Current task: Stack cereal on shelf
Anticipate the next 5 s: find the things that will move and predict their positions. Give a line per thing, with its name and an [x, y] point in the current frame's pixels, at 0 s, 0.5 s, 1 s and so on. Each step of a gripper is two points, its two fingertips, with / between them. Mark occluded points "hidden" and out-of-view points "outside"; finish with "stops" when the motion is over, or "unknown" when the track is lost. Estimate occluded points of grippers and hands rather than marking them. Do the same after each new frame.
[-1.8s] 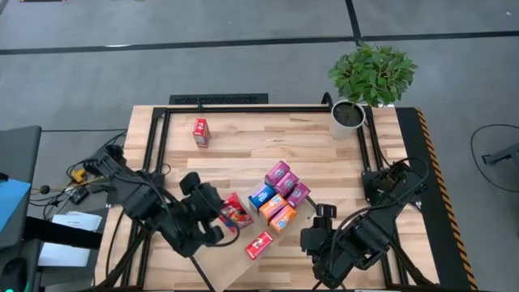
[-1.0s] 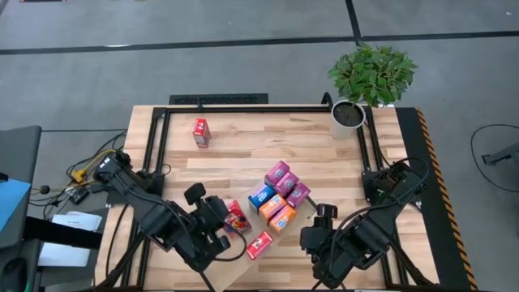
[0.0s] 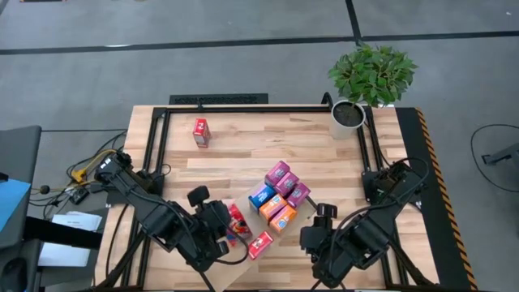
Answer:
robot's left gripper: [227, 213]/[230, 221] [231, 222]/[234, 231] [234, 217]/[236, 227] [206, 169]/[210, 181] [206, 184]/[213, 196] [215, 190]/[219, 200] [215, 194]/[219, 203] [219, 199]/[223, 206] [222, 206]/[224, 212] [217, 206]/[221, 212] [219, 209]/[222, 214]
robot's right gripper: [308, 247]/[310, 229] [307, 247]/[309, 228] [293, 269]/[290, 249] [292, 267]/[290, 247] [284, 263]/[283, 243] [281, 267]/[278, 249] [279, 276]/[278, 270] [276, 270]/[276, 266] [271, 263]/[271, 259] stops

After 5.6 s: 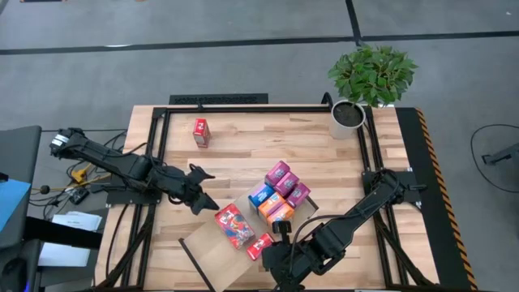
red Froot Loops cereal box: [260, 247] [260, 247] [262, 249] [259, 247] [256, 245] [256, 245] [258, 248] [264, 257] [272, 269] [279, 275] [285, 280]
robot's left gripper: [216, 204]/[219, 208] [221, 216]/[224, 220] [226, 221]/[227, 223] [229, 221]/[229, 222] [220, 208]/[222, 211] [223, 214]/[225, 216] [227, 219]/[229, 222] [233, 225]/[234, 227] [237, 228]/[237, 229] [231, 223]/[231, 224] [224, 212]/[223, 215]
robot's right gripper: [268, 261]/[268, 257] [268, 260]/[268, 257] [268, 261]/[268, 257] [267, 258]/[266, 254] [266, 256]/[265, 252] [265, 257]/[265, 253] [265, 258]/[264, 254] [265, 259]/[264, 255] [262, 254]/[261, 250] [278, 261]/[278, 257] outside

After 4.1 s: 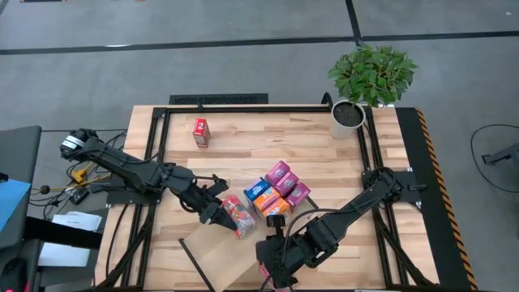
red Froot Loops cereal box: [274, 271] [280, 276] [286, 281] [285, 269] [258, 185] [245, 160] stops
orange cereal box: [276, 211] [279, 215] [282, 218] [285, 221] [285, 221] [285, 221] [285, 221] [285, 221] hidden [285, 221] [285, 221]
robot's left gripper: [237, 228]/[237, 229] [229, 220]/[229, 221] [224, 211]/[223, 214] [217, 209]/[218, 214] [216, 207]/[217, 212] [210, 188]/[212, 195] [215, 196]/[218, 202] [217, 197]/[218, 203] [220, 195]/[221, 199] [216, 201]/[211, 204] [237, 228]/[237, 229]
robot's right gripper: [262, 254]/[261, 250] [291, 271]/[290, 267] outside outside [295, 254]/[296, 252] [304, 276]/[304, 273] [280, 268]/[281, 268] [271, 248]/[271, 247] [234, 221]/[234, 221] [257, 216]/[257, 216] [304, 215]/[304, 214]

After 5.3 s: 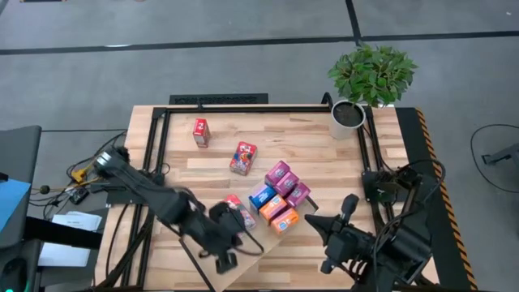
red Froot Loops cereal box: [237, 217] [231, 195] [227, 189] [224, 182] [224, 182] [224, 180] [218, 176] [217, 175] [218, 175] [217, 173] [215, 164]
robot's left gripper: [243, 242]/[243, 242] [237, 218]/[237, 218] [212, 171]/[213, 172] [199, 165]/[210, 176] [209, 169]/[215, 177] [210, 178]/[210, 179] [204, 180]/[204, 180] [209, 167]/[209, 167] [209, 178]/[209, 178] [206, 179]/[206, 179] [201, 174]/[201, 174]
robot's right gripper: [305, 217]/[305, 216] [310, 226]/[310, 226] [317, 237]/[317, 235] [319, 247]/[320, 233] [303, 223]/[306, 213] [295, 206]/[298, 199] [293, 200]/[296, 193] [295, 205]/[298, 199] stops

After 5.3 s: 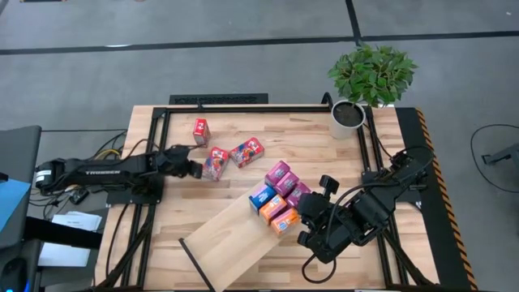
red Froot Loops cereal box: [215, 164] [215, 164] [214, 162] [215, 160] [220, 156] [219, 155] [217, 153] [214, 152] [197, 149] [192, 148] hidden
robot's left gripper: [202, 166]/[202, 166] [207, 166]/[207, 166] [195, 169]/[195, 169] [201, 171]/[201, 171] [210, 159]/[210, 159] [208, 165]/[208, 165] [204, 165]/[204, 165] [202, 165]/[202, 165] [195, 169]/[195, 169] [204, 172]/[204, 172] [222, 162]/[222, 163]
robot's right gripper: [295, 207]/[298, 200] [296, 208]/[298, 201] [297, 211]/[299, 204] [297, 211]/[299, 204] [297, 210]/[300, 204] [297, 211]/[299, 204] [297, 211]/[299, 204] [296, 210]/[299, 204] [296, 209]/[299, 203] [283, 199]/[287, 192] [272, 175]/[277, 160]

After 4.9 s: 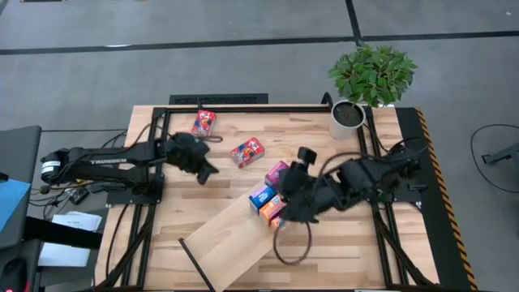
robot's left gripper: [218, 172]/[218, 172] [226, 137]/[228, 139] [243, 148]/[247, 152] [239, 146]/[240, 147] [236, 155]/[236, 155] [237, 156]/[237, 156] [236, 158]/[236, 158] [238, 159]/[238, 159] [230, 167]/[230, 167] [233, 165]/[233, 165] [223, 154]/[224, 155]
robot's right gripper: [273, 184]/[277, 170] [286, 120]/[291, 110] [287, 117]/[287, 109] [280, 129]/[280, 126] [280, 138]/[280, 137] [281, 142]/[280, 141] [272, 147]/[272, 147] [267, 145]/[267, 144] [266, 144]/[266, 143] [265, 141]/[265, 139] [262, 130]/[262, 126]

